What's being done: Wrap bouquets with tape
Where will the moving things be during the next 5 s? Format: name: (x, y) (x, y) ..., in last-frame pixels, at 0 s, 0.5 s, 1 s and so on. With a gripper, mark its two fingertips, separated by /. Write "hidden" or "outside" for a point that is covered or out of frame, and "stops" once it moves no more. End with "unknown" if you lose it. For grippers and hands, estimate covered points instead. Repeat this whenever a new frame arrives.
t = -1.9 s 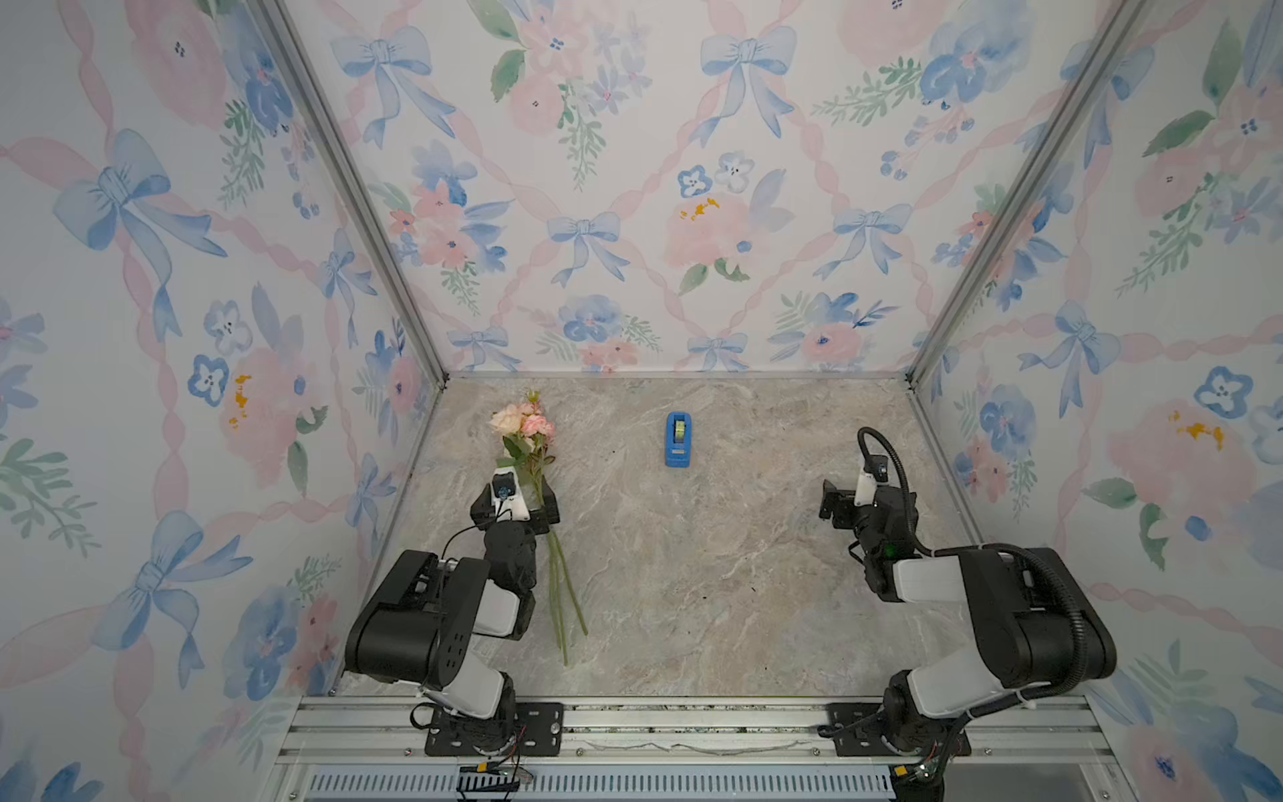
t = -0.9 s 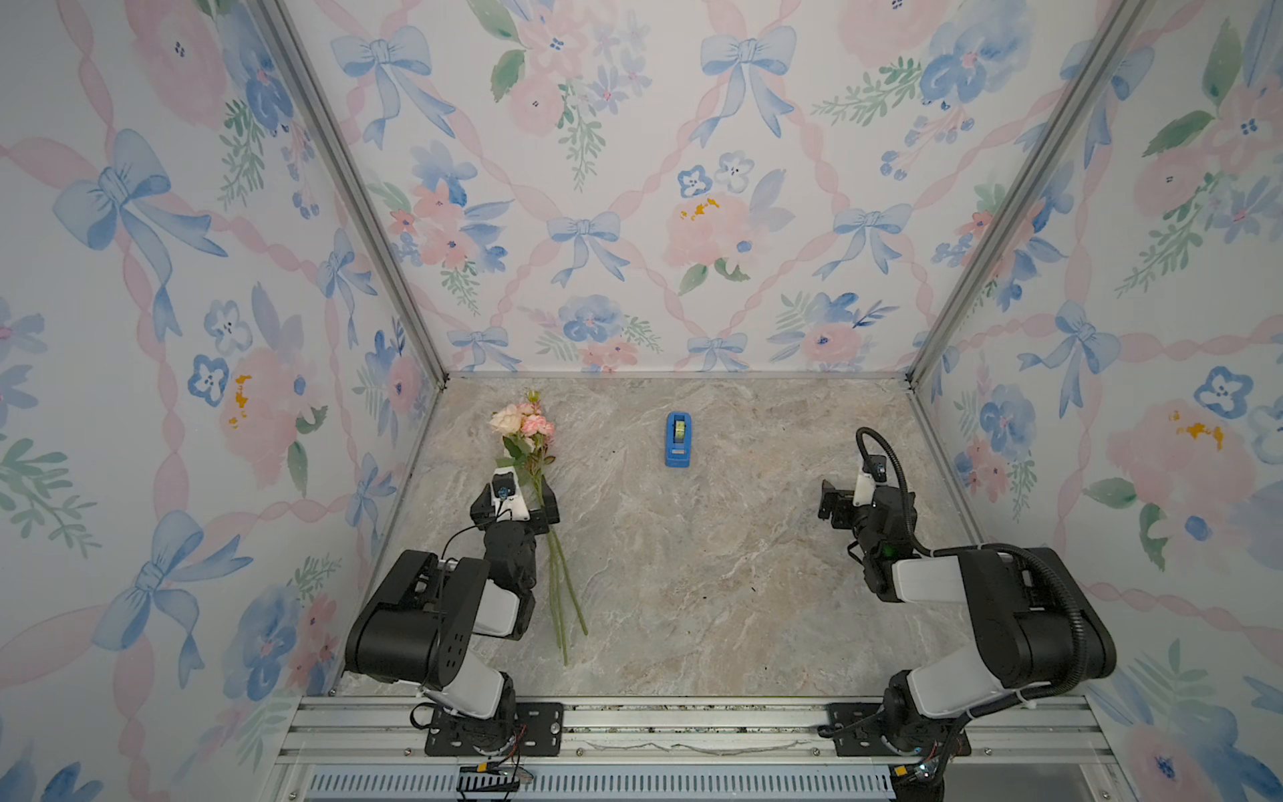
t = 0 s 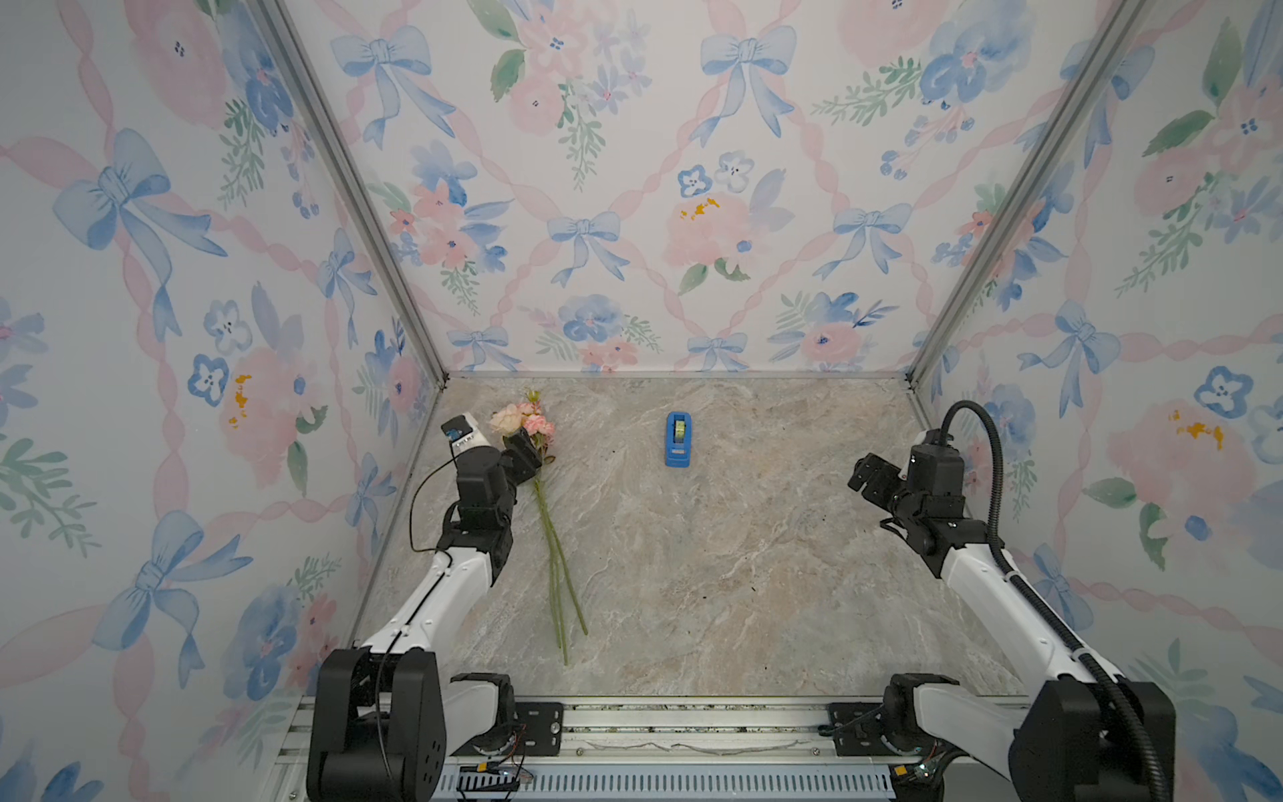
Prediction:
pink flower bouquet: (539, 501) (539, 501) (539, 501) (535, 501) (537, 494) (676, 454) (708, 483) (715, 485) stops
robot's left gripper: (488, 450)/(523, 431) (527, 493)/(556, 482) (523, 501)/(548, 492) (533, 497)/(541, 495) (538, 485)/(540, 484) (659, 458)/(660, 460) (700, 484)/(700, 487) (703, 485)/(703, 487) (703, 467)/(706, 506) (663, 448)/(675, 496) (619, 461)/(647, 502)
robot's right gripper: (859, 463)/(903, 488) (799, 493)/(846, 503) (787, 491)/(835, 499) (770, 497)/(818, 499) (768, 496)/(817, 494) (852, 487)/(908, 505) (923, 505)/(976, 543) (902, 503)/(956, 536) (886, 499)/(940, 529) (820, 446)/(864, 461) (700, 429)/(717, 437)

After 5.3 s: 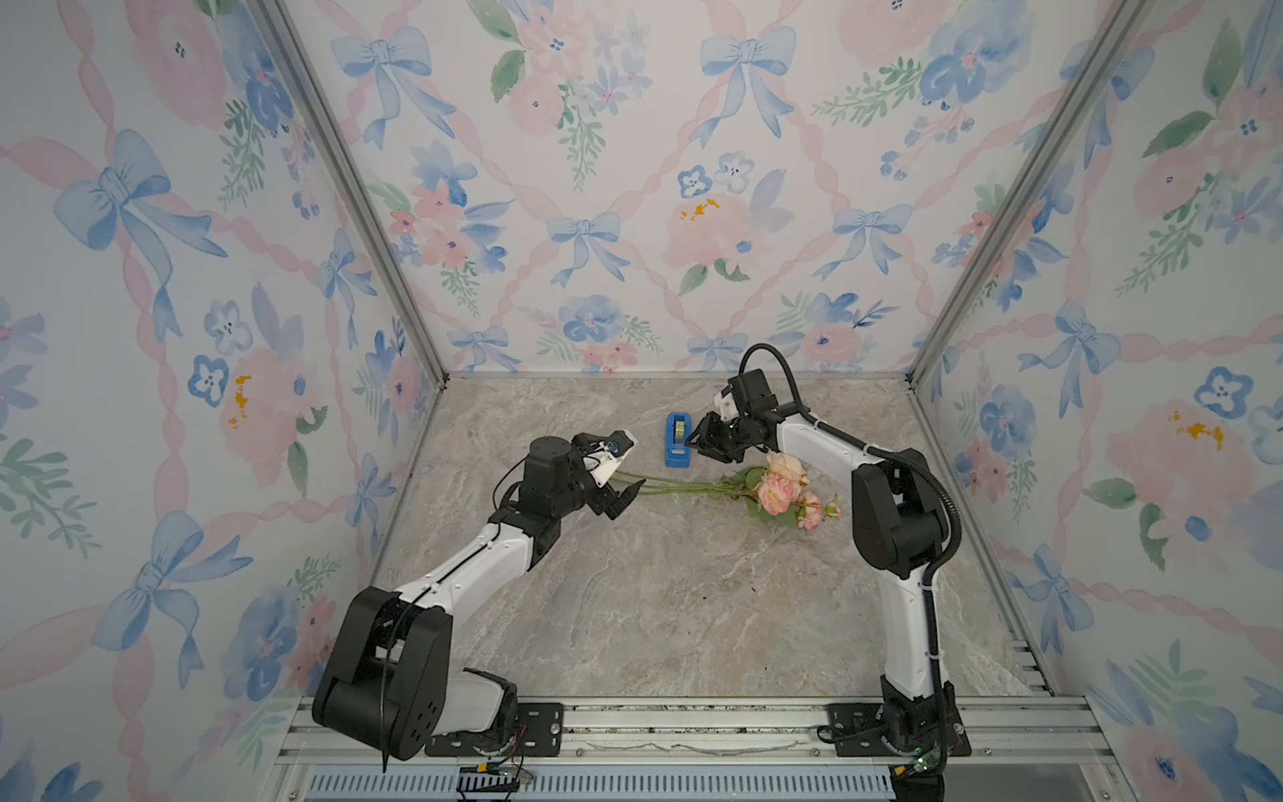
robot's left gripper: (608, 442)/(641, 480) (608, 448)/(637, 487) (611, 451)/(639, 490) (611, 453)/(638, 492) (610, 455)/(636, 494) (611, 462)/(635, 500) (613, 473)/(633, 511) (621, 475)/(635, 512) (639, 470)/(646, 503) stops
robot's right gripper: (686, 442)/(698, 449) (681, 443)/(690, 451) (679, 437)/(685, 444) (678, 439)/(682, 444) (679, 440)/(680, 442) (678, 440)/(678, 441) (676, 439)/(677, 440) (675, 433)/(675, 433) (675, 442)/(675, 443) (683, 449)/(684, 450) (687, 459)/(687, 460)

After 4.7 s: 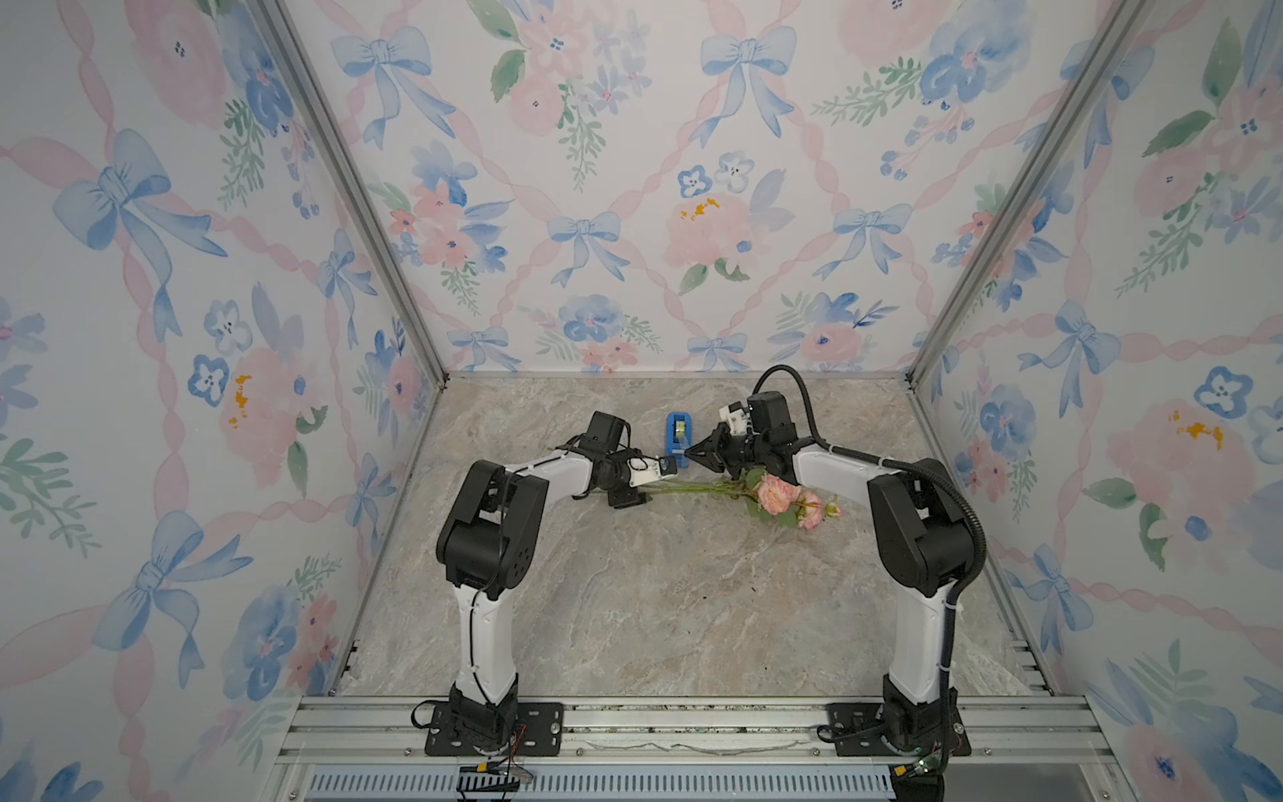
robot's right gripper: (685, 453)/(686, 453) (688, 460)/(688, 460) (690, 464)/(690, 464) (690, 467)/(691, 468) (680, 475)/(681, 476) (683, 485)/(684, 486) (680, 490)/(684, 492) (685, 497)/(710, 504) (697, 494)/(724, 478) (697, 475)/(710, 451) (691, 476)/(699, 448)

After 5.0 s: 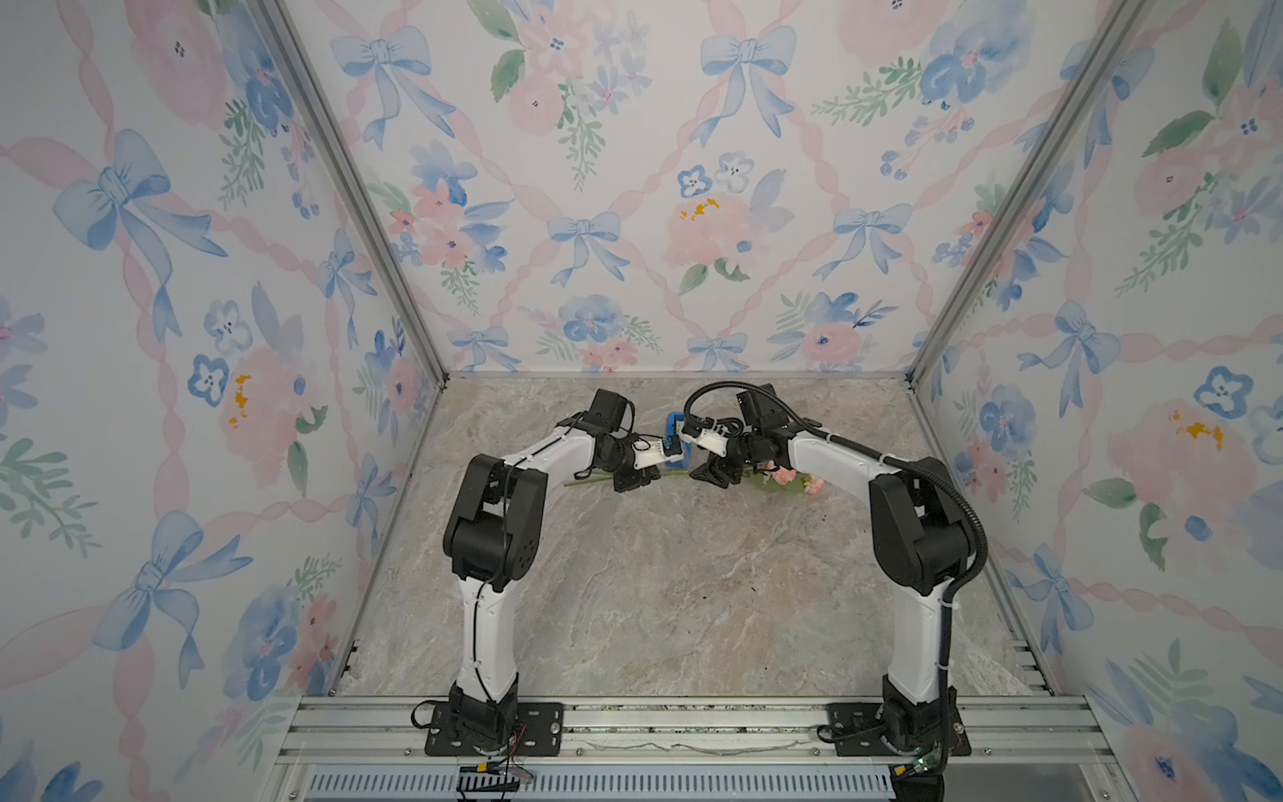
robot's left gripper: (657, 475)/(658, 476) (657, 477)/(657, 478) (657, 477)/(657, 478) (659, 473)/(659, 474) (648, 460)/(650, 475) (611, 430)/(622, 468) (636, 446)/(644, 484) (642, 451)/(648, 478) (646, 472)/(647, 474) (647, 470)/(647, 472) (643, 456)/(643, 457)
robot's right gripper: (691, 476)/(699, 448) (692, 480)/(698, 453) (689, 490)/(695, 466) (682, 482)/(685, 468) (683, 477)/(683, 475) (686, 471)/(686, 468) (685, 460)/(685, 457) (682, 456)/(682, 453) (686, 471)/(684, 442) (710, 448)/(728, 402) (715, 446)/(729, 406)

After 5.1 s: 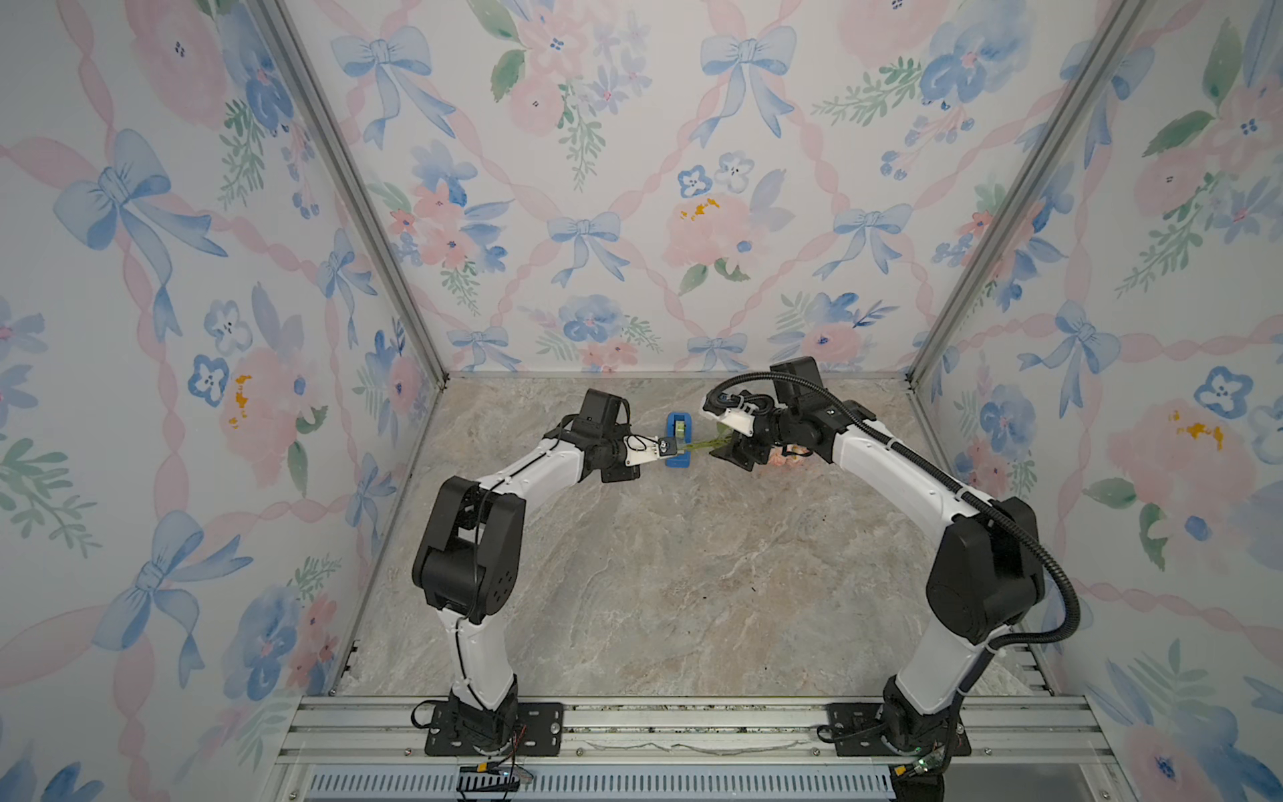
pink flower bouquet: (716, 445) (712, 457) (708, 463) (709, 466) (711, 467) (713, 464) (718, 460) (721, 455) (723, 458) (725, 464) (722, 473)
robot's left gripper: (641, 456)/(641, 457) (645, 460)/(645, 462) (644, 459)/(644, 461) (648, 456)/(648, 458) (651, 452)/(653, 474) (620, 447)/(631, 483) (629, 438)/(638, 472) stops
robot's right gripper: (714, 452)/(725, 414) (706, 465)/(709, 435) (697, 473)/(697, 449) (700, 475)/(699, 464) (696, 474)/(696, 468) (697, 468)/(697, 462) (694, 467)/(693, 461) (690, 452)/(689, 447) (691, 456)/(690, 451) (692, 462)/(692, 445) (724, 445)/(734, 417)

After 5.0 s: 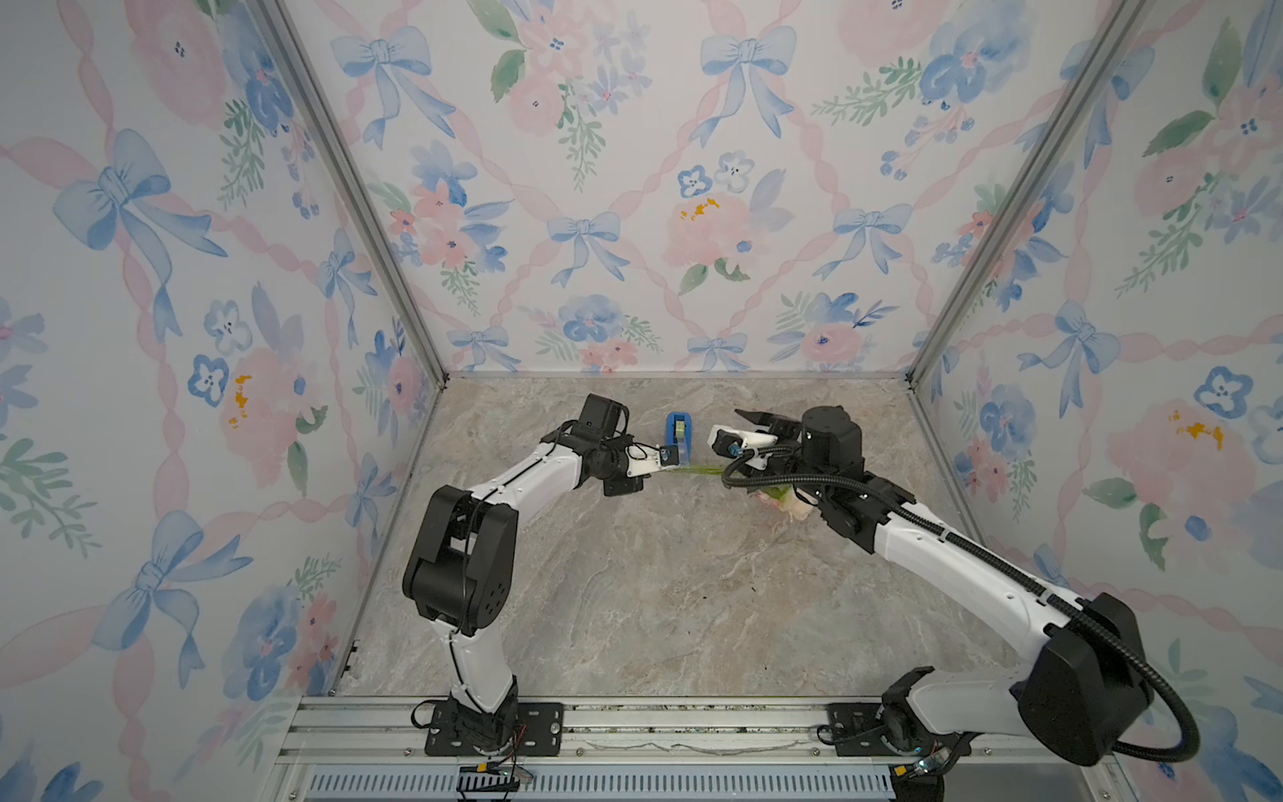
robot's left gripper: (648, 472)/(648, 474) (643, 471)/(643, 474) (646, 469)/(646, 471) (646, 464)/(646, 466) (645, 463)/(645, 465) (641, 449)/(650, 481) (625, 450)/(634, 484) (637, 455)/(645, 493) (640, 460)/(648, 496) (645, 481)/(646, 483) (642, 477)/(642, 479)
robot's right gripper: (728, 439)/(739, 411) (718, 459)/(726, 431) (696, 475)/(699, 452) (698, 485)/(699, 465) (697, 482)/(697, 480) (703, 471)/(703, 467) (705, 472)/(705, 469) (699, 466)/(698, 463) (693, 459)/(692, 456) (692, 465)/(691, 460) (724, 475)/(736, 429)

